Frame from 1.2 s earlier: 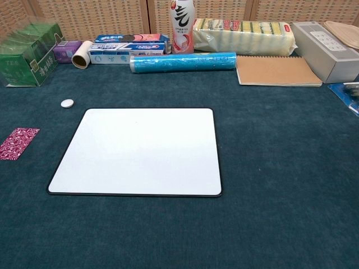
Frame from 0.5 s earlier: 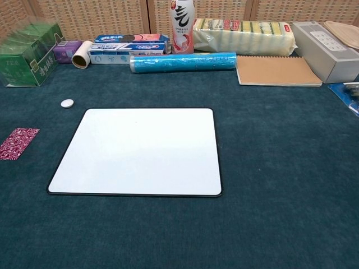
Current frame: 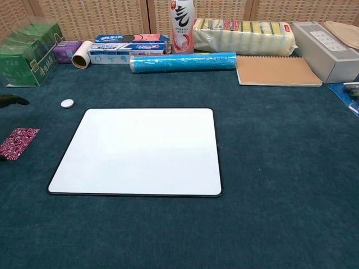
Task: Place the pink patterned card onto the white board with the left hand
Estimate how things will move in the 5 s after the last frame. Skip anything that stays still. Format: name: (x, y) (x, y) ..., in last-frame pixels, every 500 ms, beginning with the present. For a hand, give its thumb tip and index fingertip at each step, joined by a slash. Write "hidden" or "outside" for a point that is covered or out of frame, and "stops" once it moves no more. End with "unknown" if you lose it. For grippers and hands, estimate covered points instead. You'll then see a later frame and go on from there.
pink patterned card: (17, 143) (15, 142) (14, 136) (34, 119) (88, 121) (119, 132) (121, 134) stops
five-fingered robot hand: (6, 159)/(29, 103) (12, 159)/(31, 125) (14, 153)/(32, 121) (34, 137)/(53, 105) (86, 138)/(102, 104) (107, 141)/(121, 98) (76, 118)/(90, 72) (53, 101)/(64, 70) (58, 102)/(67, 81) (67, 106)/(74, 90) (70, 109)/(75, 95)

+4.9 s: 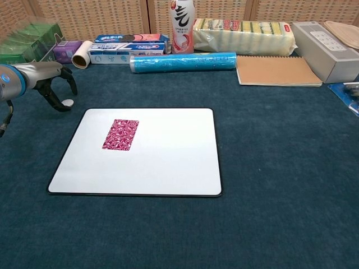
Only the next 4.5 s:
white round magnet: (67, 103) (67, 103) (68, 100) (80, 100) (102, 115) (113, 123) (121, 128) (122, 132) stops
five-fingered robot hand: (70, 109)/(76, 94) (68, 110)/(72, 99) (67, 106)/(71, 96) (80, 106)/(84, 96) (100, 122)/(107, 111) (112, 131)/(117, 119) (119, 134)/(125, 120) (116, 127)/(128, 98) (111, 113)/(128, 66) outside

